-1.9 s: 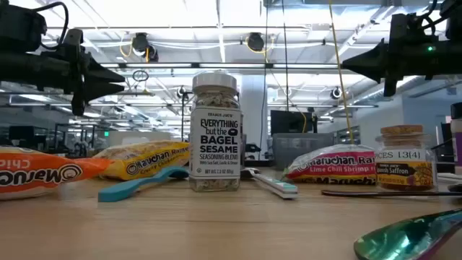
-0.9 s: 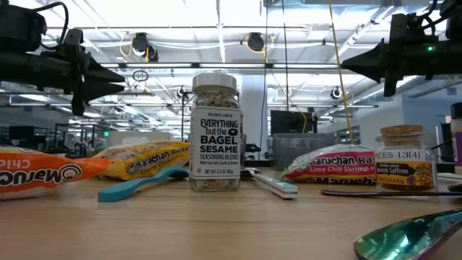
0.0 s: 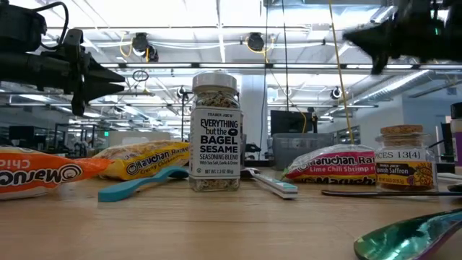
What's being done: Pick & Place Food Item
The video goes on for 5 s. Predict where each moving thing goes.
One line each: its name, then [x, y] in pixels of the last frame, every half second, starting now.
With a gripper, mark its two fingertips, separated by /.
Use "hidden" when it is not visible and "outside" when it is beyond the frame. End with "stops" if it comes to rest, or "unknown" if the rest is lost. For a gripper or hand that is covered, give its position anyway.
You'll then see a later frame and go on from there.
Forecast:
robot's left gripper: [126, 88]/[127, 80] [126, 88]/[127, 80] [127, 68]/[126, 58] [122, 45]/[119, 34] outside [169, 0]/outside [205, 11]/outside [243, 16]/outside [220, 51]/[230, 25] [213, 59]/[218, 47] [222, 78]/[226, 69]
robot's right gripper: [343, 27]/[343, 27] outside [245, 9]/[245, 9] [241, 17]/[241, 17] outside/[238, 2] outside/[236, 6] outside/[270, 6] outside/[275, 2] [291, 16]/[288, 49] [293, 32]/[288, 66] [291, 18]/[284, 51]

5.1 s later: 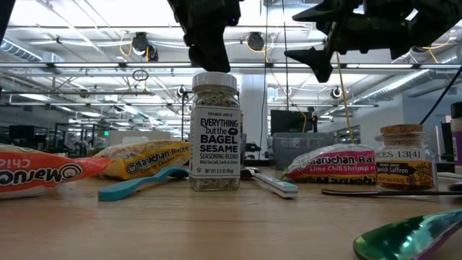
robot's left gripper: [223, 80]/[227, 71] [231, 95]/[236, 87] [226, 111]/[231, 104] [226, 112]/[231, 104] [221, 114]/[229, 104] [226, 100]/[234, 90] [224, 111]/[230, 102] [224, 125]/[230, 118] [224, 129]/[231, 123] [223, 133]/[231, 128] [223, 132]/[228, 126]
robot's right gripper: [291, 21]/[284, 54] [289, 49]/[288, 75] [291, 55]/[291, 81] [292, 59]/[292, 84] [292, 59]/[292, 84] [292, 61]/[293, 85] [292, 61]/[293, 85] [293, 64]/[294, 88] [292, 66]/[294, 88] [292, 68]/[294, 89] [293, 71]/[295, 92]

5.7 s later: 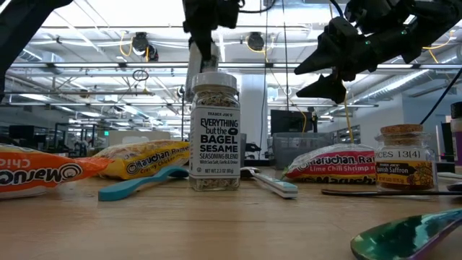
spice jar with tan lid: [202, 69] [170, 56] [137, 43] [132, 48] [145, 65] [160, 77] [170, 77] [163, 96] [153, 103] [149, 107] [146, 115]
robot's left gripper: [200, 69]/[201, 56] [177, 40]/[184, 31] [141, 31]/[149, 21] [115, 49]/[121, 37] [126, 69]/[124, 55] [164, 80]/[165, 65] [175, 74]/[180, 65] [164, 96]/[173, 93] [149, 104]/[161, 102] [146, 99]/[162, 94] [142, 111]/[158, 108]

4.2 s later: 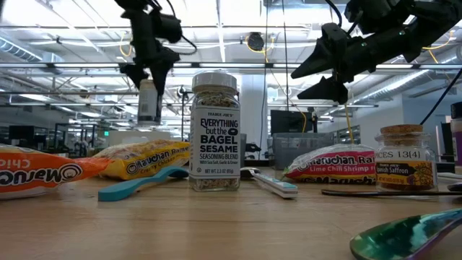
spice jar with tan lid: [149, 103] [149, 110] [144, 119] [148, 130] [146, 134] [146, 139] [146, 142] stops
robot's left gripper: [147, 98]/[161, 94] [145, 106]/[161, 101] [141, 118]/[157, 115] [147, 125]/[162, 123] [146, 124]/[161, 123] [145, 132]/[160, 131] [143, 135]/[158, 135] [146, 135]/[161, 134] stops

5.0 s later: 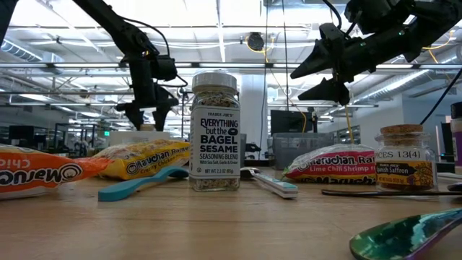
robot's left gripper: [146, 135]/[163, 134] [152, 120]/[168, 118] [171, 106]/[184, 101] [169, 126]/[180, 125] [163, 127]/[171, 127] [160, 127]/[168, 127] [174, 93]/[182, 89] [172, 34]/[179, 23] [144, 42]/[150, 26] [105, 79]/[110, 65] [111, 102]/[114, 94]
robot's right gripper: [291, 77]/[298, 97] [291, 77]/[298, 97] [291, 77]/[298, 97] [291, 77]/[298, 97] [291, 77]/[299, 98] [291, 77]/[299, 98] [291, 77]/[299, 98] [291, 74]/[298, 96] [291, 75]/[298, 97] [287, 73]/[297, 94] [282, 47]/[289, 73]

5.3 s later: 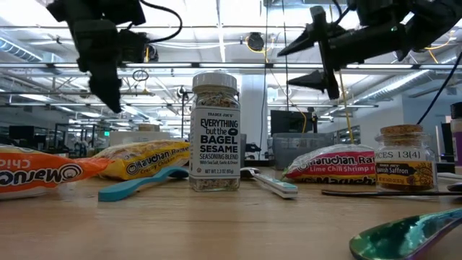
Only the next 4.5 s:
yellow ramen packet: [144, 160] [144, 160] [144, 160] [144, 160] [144, 160] [144, 159] [144, 159] [144, 155] [198, 124] [195, 122]
robot's left gripper: [120, 112]/[119, 97] [142, 124]/[139, 107] [145, 146]/[148, 133] [147, 149]/[150, 138] [150, 146]/[152, 141] [150, 146]/[151, 142] [149, 146]/[150, 143] [157, 131]/[157, 131] [194, 84]/[194, 84] [198, 81]/[198, 81]
robot's right gripper: [278, 57]/[286, 83] [265, 68]/[273, 95] [262, 71]/[269, 98] [262, 71]/[269, 98] [262, 71]/[269, 98] [262, 71]/[269, 98] [262, 71]/[269, 98] [262, 71]/[269, 98] [262, 71]/[269, 98] [242, 44]/[250, 66]

